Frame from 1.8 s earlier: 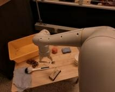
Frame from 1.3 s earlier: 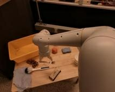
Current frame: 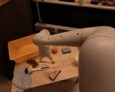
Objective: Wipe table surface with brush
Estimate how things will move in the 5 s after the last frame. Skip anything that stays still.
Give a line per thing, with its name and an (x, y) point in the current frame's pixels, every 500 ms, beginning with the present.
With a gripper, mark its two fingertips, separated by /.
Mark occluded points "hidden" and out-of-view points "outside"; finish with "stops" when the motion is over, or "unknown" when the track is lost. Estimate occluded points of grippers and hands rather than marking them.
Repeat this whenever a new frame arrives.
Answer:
robot's right gripper: (40, 60)/(51, 59) (40, 60)/(51, 59) (39, 58)/(50, 55) (42, 52)/(49, 46) (40, 54)/(47, 48) (36, 61)/(42, 54) (34, 69)/(38, 60) (33, 74)/(37, 64) (34, 73)/(38, 64) (35, 73)/(38, 64) (36, 73)/(39, 64)

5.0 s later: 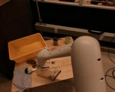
white and black dish brush: (36, 69) (36, 69) (36, 70) (39, 68) (41, 66) (44, 64) (48, 65) (51, 64) (52, 63) (52, 62) (50, 62)
grey cloth: (22, 79) (22, 79) (22, 78) (24, 77) (25, 76) (26, 76) stops
robot's right gripper: (36, 73)/(39, 64) (36, 73)/(39, 64) (37, 71)/(38, 68) (38, 68)/(38, 68) (38, 64)/(39, 64) (44, 61)/(45, 60) (48, 62)/(48, 61) (51, 62)/(51, 61) (53, 61)/(54, 60) (53, 59)/(53, 59) (50, 59)/(51, 58)

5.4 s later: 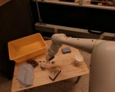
white and black dish brush: (46, 62) (43, 66) (46, 69) (51, 69) (54, 66) (53, 65) (49, 64) (46, 65) (48, 67) (51, 68) (53, 66)
robot's right gripper: (47, 59)/(48, 59) (44, 62)/(44, 62) (46, 66)/(47, 65) (51, 67)/(51, 66) (54, 63)/(55, 62) (54, 60)/(54, 60) (49, 59)/(50, 59) (46, 62)/(46, 61) (47, 64)/(48, 64) (51, 65)/(52, 64) (53, 63)/(54, 62)

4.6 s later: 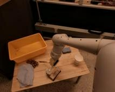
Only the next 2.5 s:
white and black dish brush: (52, 68) (53, 65) (51, 63) (48, 61) (44, 62) (43, 66)
robot's right gripper: (52, 64)/(52, 64) (53, 62)/(54, 62) (52, 60)/(53, 59) (48, 58)/(49, 58) (44, 59)/(45, 58) (43, 63)/(44, 62)

